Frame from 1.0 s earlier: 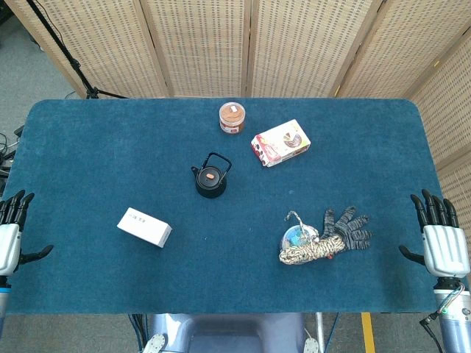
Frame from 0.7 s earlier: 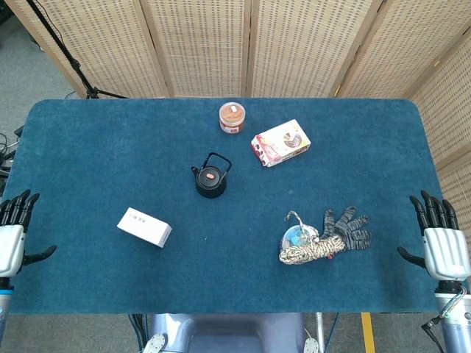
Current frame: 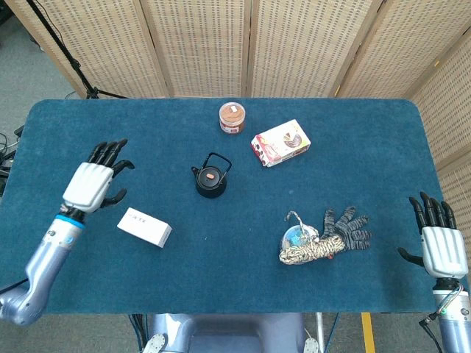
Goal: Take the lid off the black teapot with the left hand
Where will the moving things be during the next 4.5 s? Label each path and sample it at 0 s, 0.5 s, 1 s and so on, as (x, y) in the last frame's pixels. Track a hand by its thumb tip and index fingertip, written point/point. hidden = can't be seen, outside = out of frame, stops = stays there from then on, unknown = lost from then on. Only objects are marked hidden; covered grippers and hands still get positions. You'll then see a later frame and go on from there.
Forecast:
black teapot lid with brown knob: (210, 176) (210, 176) (210, 176) (210, 176) (210, 176) (209, 175) (196, 175) (175, 181) (173, 186) (174, 189)
left robot hand: (125, 190)/(133, 167) (176, 175)/(182, 163) (200, 177)/(205, 168) (205, 178)/(210, 171) (207, 179)/(212, 173) (207, 177)/(212, 171) (193, 177)/(198, 171) (172, 183)/(176, 177) (158, 190)/(160, 174) (129, 198)/(127, 157)
right robot hand: (399, 249)/(411, 198) (406, 247)/(420, 197) (412, 246)/(427, 196) (414, 245)/(430, 195) (416, 244)/(432, 194) (415, 244)/(431, 194) (412, 245)/(428, 195) (411, 246)/(426, 196) (410, 246)/(425, 197) (407, 247)/(421, 197)

